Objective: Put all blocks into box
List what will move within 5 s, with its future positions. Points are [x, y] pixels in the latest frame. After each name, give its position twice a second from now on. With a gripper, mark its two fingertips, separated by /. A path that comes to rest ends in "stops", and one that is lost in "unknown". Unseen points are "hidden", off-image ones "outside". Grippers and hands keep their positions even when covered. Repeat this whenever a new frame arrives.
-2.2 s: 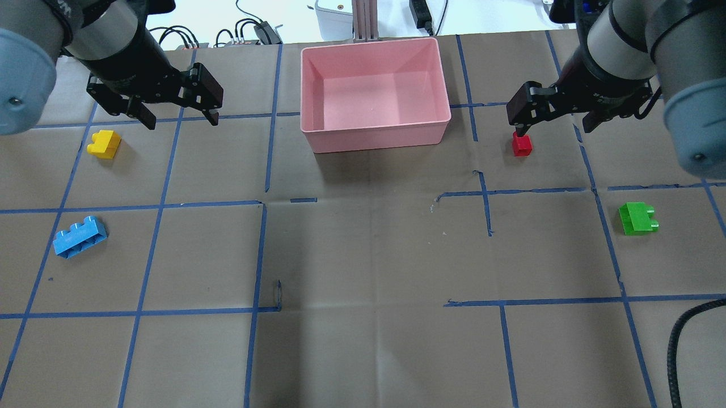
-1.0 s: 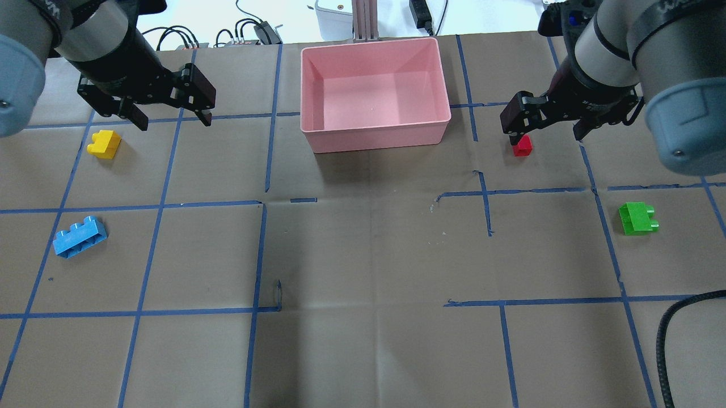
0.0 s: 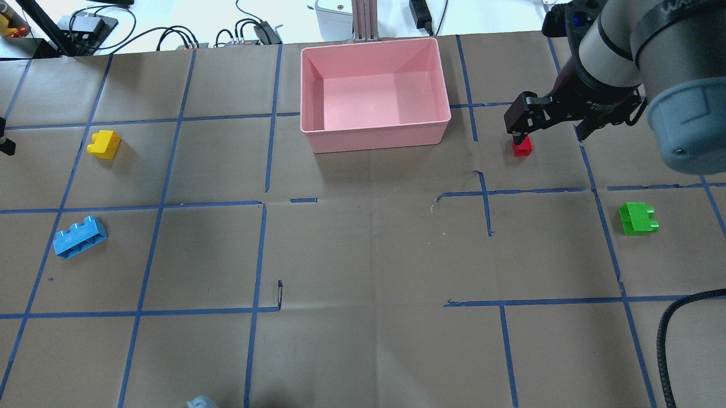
blue block: [81, 237] [81, 237] [81, 237] [81, 237] [81, 237] [81, 237] [81, 237] [81, 237] [81, 237] [72, 230] [59, 220]
green block: [639, 219] [639, 219] [639, 219] [639, 219] [639, 219] [639, 219] [639, 219] [640, 219] [642, 221] [643, 184] [643, 128]
robot's left gripper: outside/[17, 153] outside/[10, 190] outside/[11, 203] [31, 189]/[39, 223] [56, 214]/[64, 247] [71, 218]/[79, 251] [75, 217]/[84, 250] [79, 217]/[88, 249] [83, 218]/[91, 248] [86, 220]/[92, 245] [81, 219]/[87, 241]
robot's right gripper: [519, 139]/[577, 134] [597, 127]/[654, 116] [672, 141]/outside [648, 169]/[697, 164] [626, 193]/[670, 189] [625, 206]/[668, 204] [623, 210]/[665, 209] [619, 216]/[660, 215] [625, 220]/[656, 219] [642, 213]/[671, 211] [676, 158]/[708, 154]

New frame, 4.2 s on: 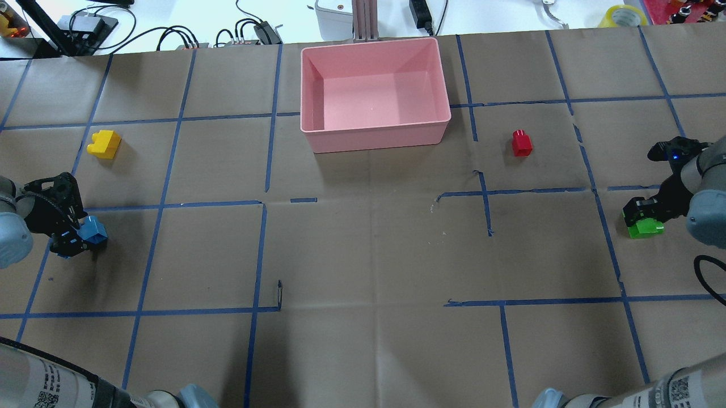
blue block: [81, 237] [68, 227] [55, 216] [47, 188] [47, 124] [86, 92] [155, 80] [230, 68] [304, 57] [325, 80] [336, 97]
green block: [643, 222] [643, 166] [643, 109] [598, 69] [464, 61] [394, 60] [377, 72] [370, 91] [362, 109] stops
robot's left gripper: [84, 218]/[92, 247] [85, 221]/[91, 244] [74, 215]/[81, 237] [37, 171]/[51, 191] [35, 106]/[59, 119] [80, 81]/[110, 83] [140, 74]/[170, 71] [223, 55]/[251, 50] [295, 61]/[322, 55] [331, 85]/[355, 80] [320, 72]/[354, 66]
robot's right gripper: [629, 222]/[657, 220] [654, 200]/[684, 197] [673, 128]/[707, 122] [580, 59]/[614, 52] [441, 53]/[471, 51] [373, 57]/[401, 58] [365, 55]/[405, 56] [403, 46]/[444, 44] [486, 61]/[529, 54] [500, 101]/[540, 95] [505, 126]/[544, 120]

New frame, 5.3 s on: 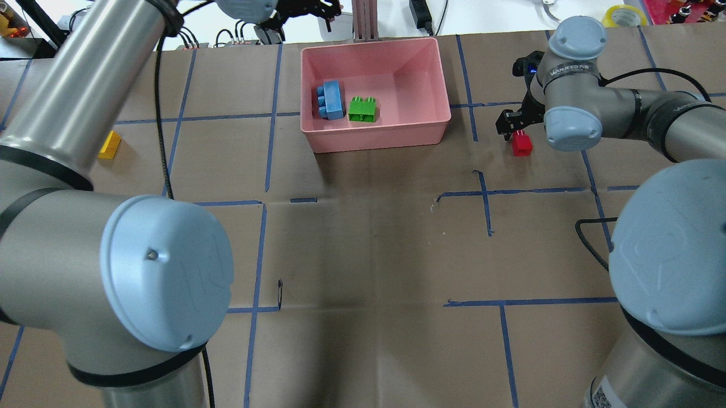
yellow block: [104, 144] [104, 144] [104, 144] [104, 144] [104, 144] [104, 144] [104, 144] [104, 144] [121, 108] [138, 71] [155, 35]
red block: [522, 143] [522, 143] [516, 133] [500, 102] [484, 71] [421, 57] [378, 66] [357, 82] stops
robot's left gripper: [281, 39]/[322, 32] [177, 25]/[222, 21] [69, 62]/[114, 59] [35, 112]/[76, 109] [62, 134]/[99, 135] [82, 140]/[115, 142] [86, 143]/[118, 146] [90, 144]/[117, 147] [87, 132]/[108, 135] [71, 79]/[96, 80] [154, 39]/[181, 35]
robot's right gripper: [508, 136]/[546, 131] [507, 145]/[543, 141] [515, 147]/[530, 146] [522, 125]/[537, 124] [494, 74]/[510, 73] [404, 57]/[419, 58] [361, 55]/[380, 56] [353, 51]/[391, 54] [394, 49]/[434, 48] [452, 55]/[498, 48] [473, 77]/[529, 68]

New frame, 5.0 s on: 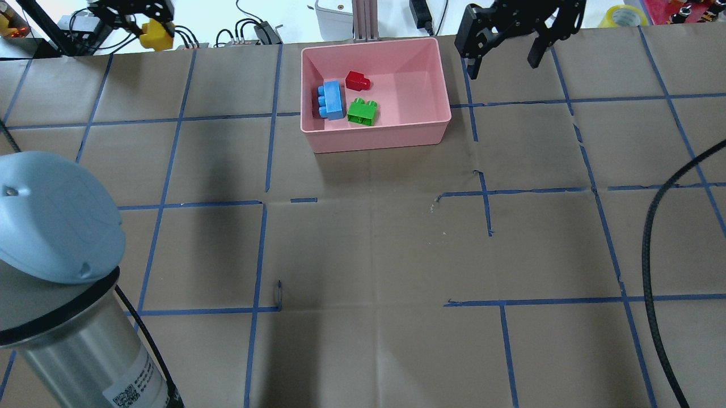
yellow block: [155, 35] [269, 47] [320, 63] [334, 78] [335, 84] [337, 90] stops
robot's left gripper: [154, 39]/[181, 35] [270, 51]/[297, 45] [317, 79]/[342, 74] [316, 76]/[349, 69] [292, 56]/[334, 49] [223, 79]/[273, 77] [176, 102]/[232, 102] [175, 102]/[232, 102] [177, 106]/[233, 106] [181, 113]/[236, 113] [183, 119]/[238, 118]
robot's right gripper: [473, 77]/[529, 68] [479, 135]/[534, 125] [484, 132]/[540, 122] [488, 126]/[548, 115] [486, 130]/[546, 124] [486, 131]/[546, 127] [487, 135]/[547, 130] [495, 132]/[555, 129] [508, 128]/[569, 127] stops

